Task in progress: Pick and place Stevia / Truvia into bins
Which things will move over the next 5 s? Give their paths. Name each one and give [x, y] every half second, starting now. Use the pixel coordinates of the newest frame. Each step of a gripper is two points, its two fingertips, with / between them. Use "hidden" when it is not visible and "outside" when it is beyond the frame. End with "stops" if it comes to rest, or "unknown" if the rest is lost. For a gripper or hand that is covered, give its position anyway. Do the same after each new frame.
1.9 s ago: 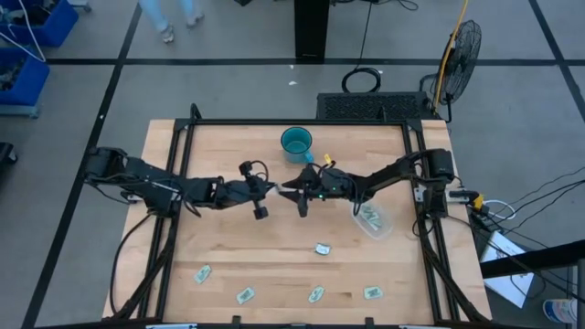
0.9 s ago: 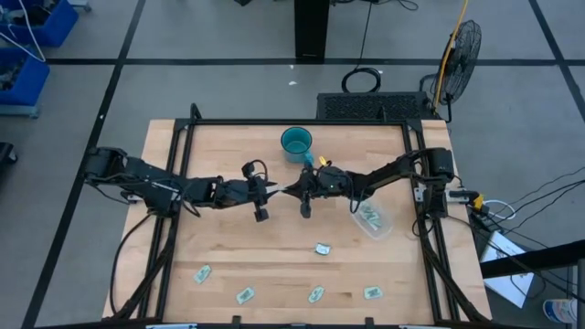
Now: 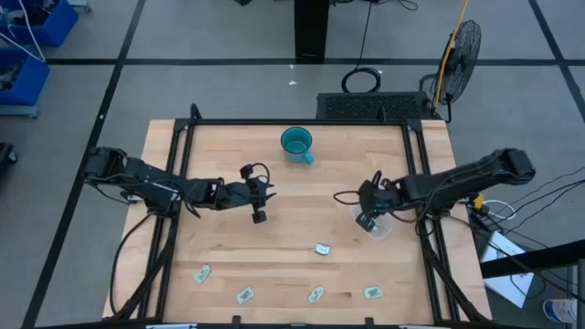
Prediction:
green and white sweetener packet: [202, 273] [202, 273] [202, 273] [202, 273] [202, 273] [202, 273] hidden hidden hidden [282, 207] [339, 203]
robot's left gripper: [275, 186]/[276, 193] [275, 186]/[277, 193] [255, 212]/[255, 219] [211, 259]/[214, 265] [203, 263]/[207, 270] [204, 262]/[210, 272] [203, 263]/[207, 274] [204, 264]/[206, 269] [223, 259]/[223, 259] [285, 203]/[285, 203] [342, 197]/[342, 197]
robot's right gripper: [363, 207]/[363, 207] [364, 212]/[365, 209] [352, 205]/[353, 201] [344, 201]/[343, 195] [340, 198]/[340, 192] [340, 198]/[340, 192] [340, 198]/[340, 193] [340, 198]/[340, 192] [340, 198]/[340, 192] [337, 196]/[337, 190] [341, 184]/[342, 179]

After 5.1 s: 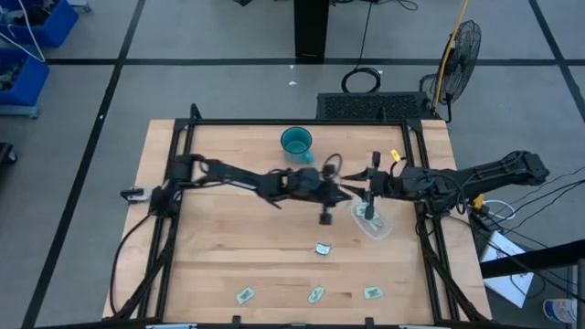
green and white sweetener packet: [351, 202] [361, 206] [363, 211] [363, 215] hidden [365, 214] stops
green and white sweetener packet: [373, 292] [373, 292] [373, 292] [373, 292] [373, 292] [373, 293] [372, 293] [371, 291] [369, 273] [367, 251] [365, 228]
robot's left gripper: [352, 197]/[352, 198] [364, 199]/[364, 204] [331, 194]/[331, 203] [271, 161]/[274, 172] [221, 145]/[227, 156] [221, 154]/[227, 165] stops
robot's right gripper: [341, 184]/[342, 178] [341, 183]/[342, 177] [341, 183]/[342, 177] [338, 206]/[337, 199] [354, 257]/[351, 247] [374, 285]/[367, 276] [368, 303]/[362, 294] [366, 296]/[362, 287] [367, 292]/[366, 290] [357, 275]/[357, 275] [360, 229]/[360, 228]

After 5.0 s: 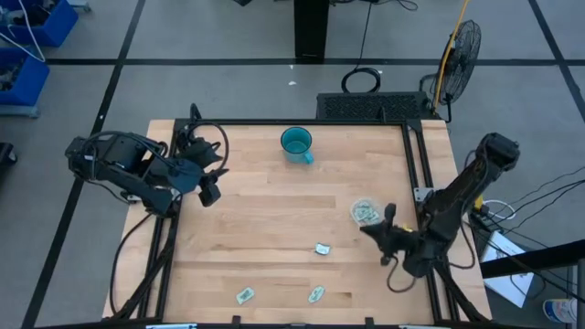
white sweetener packet: [323, 249] [323, 249] [323, 249] [323, 249] [323, 249] [323, 249] [330, 243] [343, 235] [355, 226] hidden hidden
robot's left gripper: [223, 158]/[228, 169] [228, 158]/[233, 169] [235, 157]/[241, 168] [235, 157]/[241, 168] [237, 153]/[242, 164] stops
robot's right gripper: [360, 229]/[360, 228] [365, 219]/[366, 215] [354, 224]/[355, 217] [343, 226]/[344, 219] [335, 254]/[333, 245] [326, 258]/[323, 246] [324, 252]/[321, 242] [323, 245]/[322, 242] [340, 230]/[339, 228] [369, 220]/[369, 216] [349, 244]/[346, 233]

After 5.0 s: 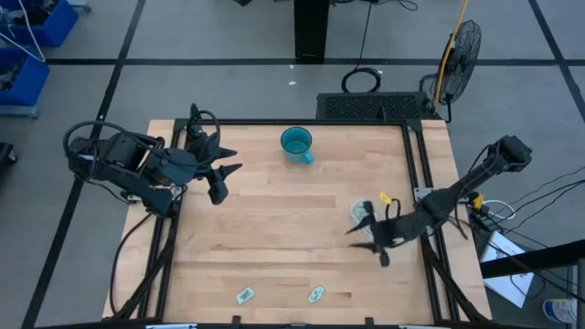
green and white sweetener packet: [316, 294] [316, 294] [316, 294] [316, 294] [315, 294] [314, 292] [319, 277] [341, 241] [364, 212] stops
robot's left gripper: [237, 152]/[242, 163] [237, 152]/[242, 163] [237, 153]/[242, 164] [239, 158]/[243, 170] [239, 158]/[243, 170] [239, 158]/[243, 170] [239, 158]/[243, 170] [239, 158]/[243, 170] [239, 158]/[243, 170] [239, 157]/[243, 169] [241, 181]/[242, 194]
robot's right gripper: [349, 244]/[346, 233] [335, 288]/[329, 278] [321, 296]/[314, 285] [321, 298]/[312, 285] [320, 297]/[312, 287] [318, 293]/[313, 286] [316, 282]/[313, 277] [341, 243]/[339, 237] [362, 213]/[362, 208] [359, 212]/[360, 201] [365, 214]/[365, 200]

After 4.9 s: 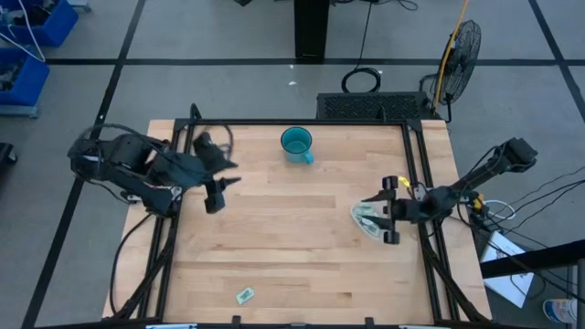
green and white sweetener packet: [245, 295] [245, 295] [245, 295] [244, 296] [244, 297] [244, 297] [255, 285] [317, 228] [358, 210] [365, 210] [366, 211]
robot's left gripper: [238, 166]/[241, 178] [240, 250]/[238, 261] [250, 269]/[247, 279] [250, 284]/[245, 293] [250, 286]/[245, 295] [248, 288]/[247, 292] [252, 283]/[252, 284] [318, 223]/[318, 223] [361, 209]/[361, 209] [361, 208]/[362, 211] [351, 198]/[351, 208]

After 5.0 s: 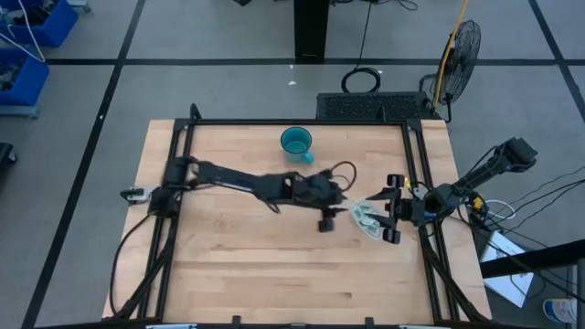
robot's left gripper: [347, 197]/[347, 208] [255, 167]/[257, 178] [209, 171]/[212, 180] [225, 192]/[226, 202] [223, 185]/[224, 195] [221, 183]/[223, 192] [226, 188]/[226, 198] stops
robot's right gripper: [365, 213]/[366, 199] [371, 181]/[376, 170] [377, 191]/[383, 180] [377, 194]/[382, 182] [366, 190]/[371, 179] [371, 182]/[375, 172] [377, 187]/[380, 176] [372, 193]/[374, 183] [371, 194]/[374, 183] [371, 191]/[374, 181] [370, 211]/[369, 199]

